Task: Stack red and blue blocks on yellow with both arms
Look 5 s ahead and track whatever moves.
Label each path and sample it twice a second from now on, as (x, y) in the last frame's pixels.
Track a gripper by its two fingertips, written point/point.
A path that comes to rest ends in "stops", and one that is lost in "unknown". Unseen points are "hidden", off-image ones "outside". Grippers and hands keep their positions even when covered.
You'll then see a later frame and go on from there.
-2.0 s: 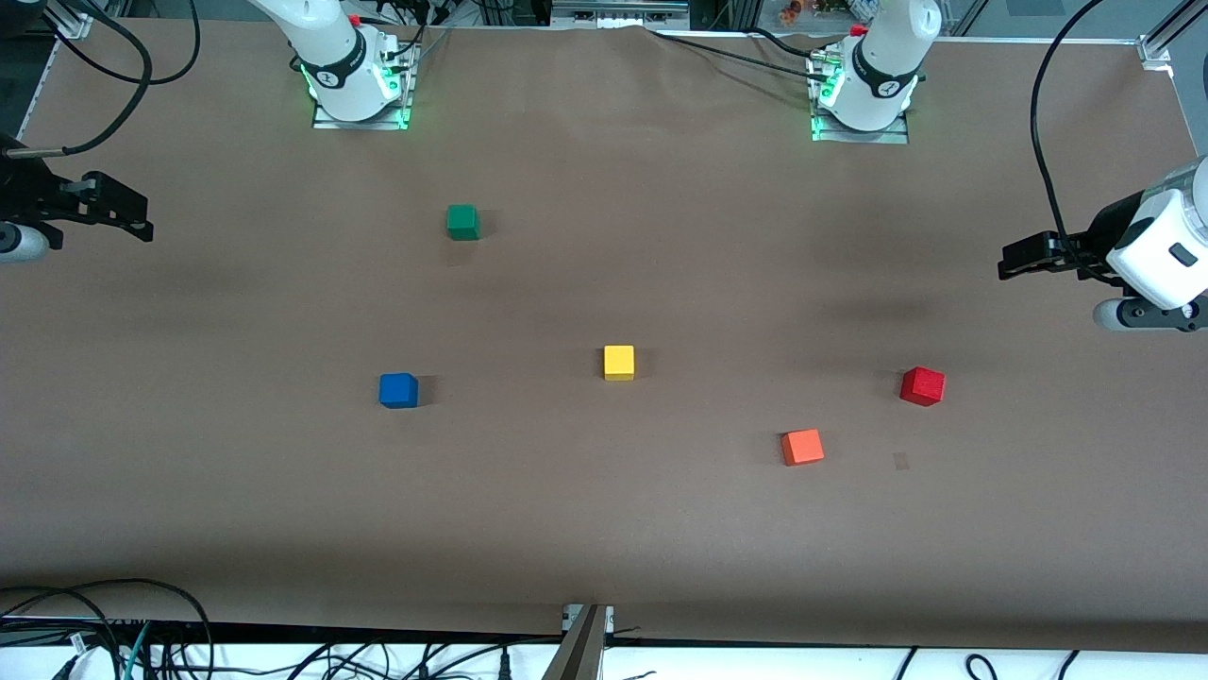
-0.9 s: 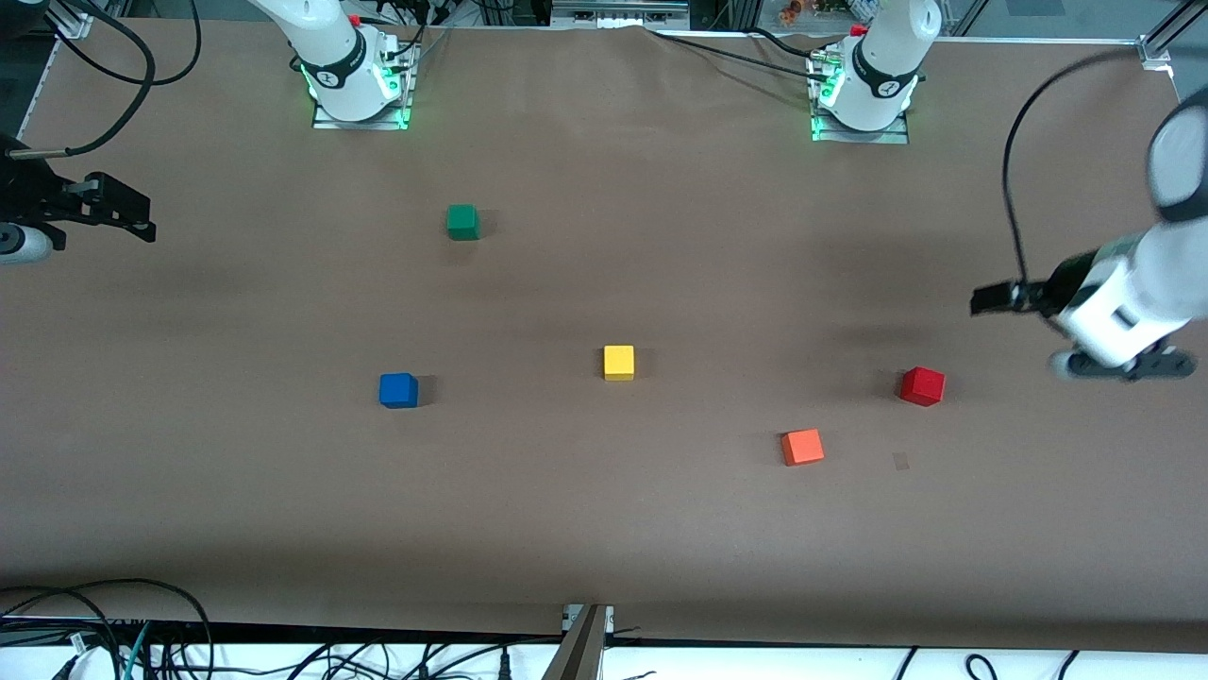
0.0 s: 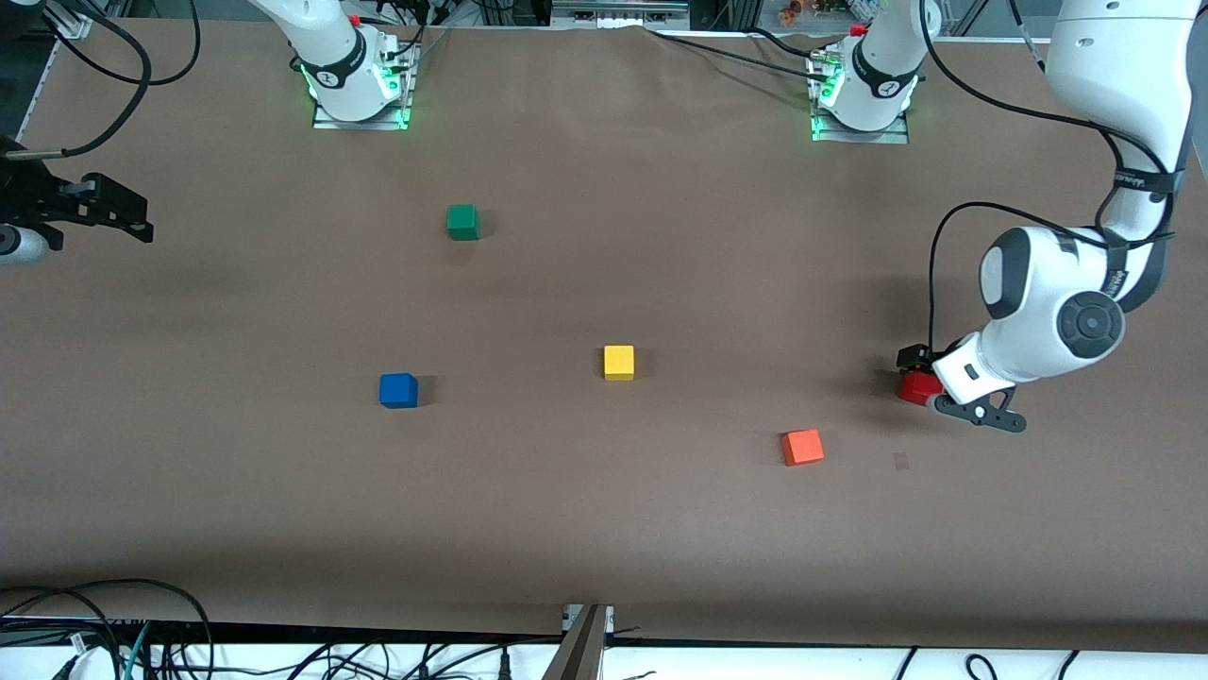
red block: (921, 385) (921, 385) (921, 385) (919, 392) (889, 400) (763, 381) (664, 353) (629, 349) (621, 349) stops
robot's left gripper: (903, 370)/(955, 384) (898, 375)/(949, 389) (898, 380)/(947, 393) (911, 387)/(941, 394) (886, 401)/(918, 409) (724, 373)/(757, 376) (639, 357)/(671, 359) (614, 353)/(645, 355) (606, 353)/(636, 353) stops
robot's right gripper: (64, 242)/(147, 235) (71, 246)/(152, 239) (126, 283)/(198, 275) (189, 296)/(256, 281) (276, 369)/(335, 357) (339, 395)/(392, 385) (362, 401)/(412, 392) (369, 397)/(411, 391) (377, 396)/(406, 392) (364, 396)/(396, 390) (400, 387)/(434, 383)

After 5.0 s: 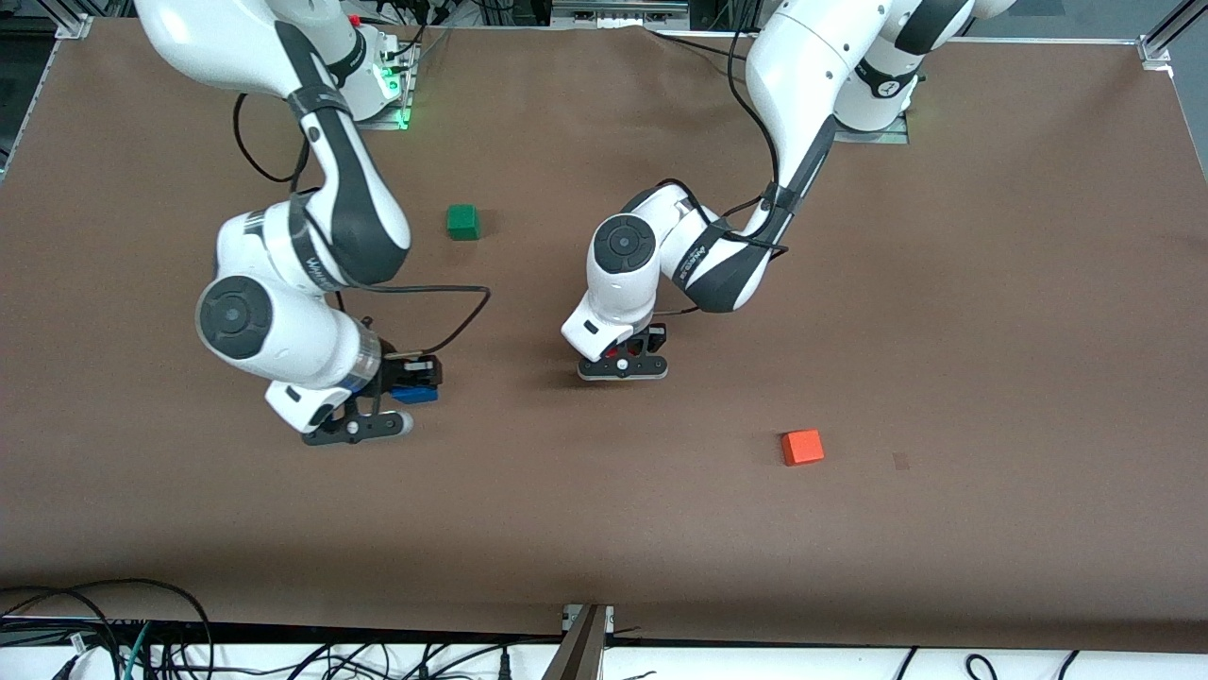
blue block: (415, 383) (435, 380) (439, 380) (464, 375) (506, 368) hidden hidden hidden hidden hidden hidden
robot's left gripper: (601, 355)/(631, 354) (601, 355)/(632, 354) (593, 353)/(642, 352) (646, 383)/(704, 376) (841, 403)/(911, 397) (1033, 370)/(1111, 371) (1025, 301)/(1100, 302) (1014, 302)/(1088, 302) (1016, 316)/(1089, 317) stops
robot's right gripper: (396, 388)/(429, 384) (418, 385)/(452, 382) (420, 384)/(454, 381) (428, 381)/(462, 379) (536, 361)/(570, 363) (588, 339)/(621, 339) (594, 347)/(626, 347) (601, 342)/(633, 342) stops

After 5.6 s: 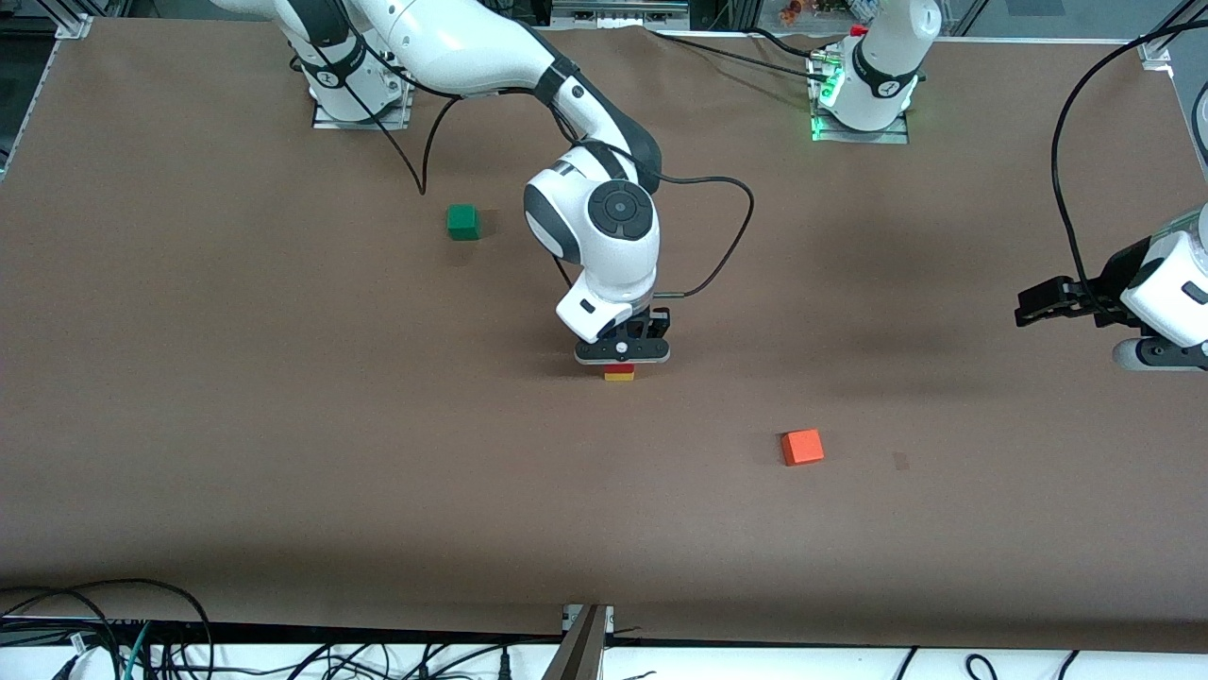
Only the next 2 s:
robot's right gripper: (601, 347)/(637, 346) (586, 352)/(642, 352) (470, 345)/(536, 358) (261, 332)/(322, 351) (137, 233)/(201, 247)

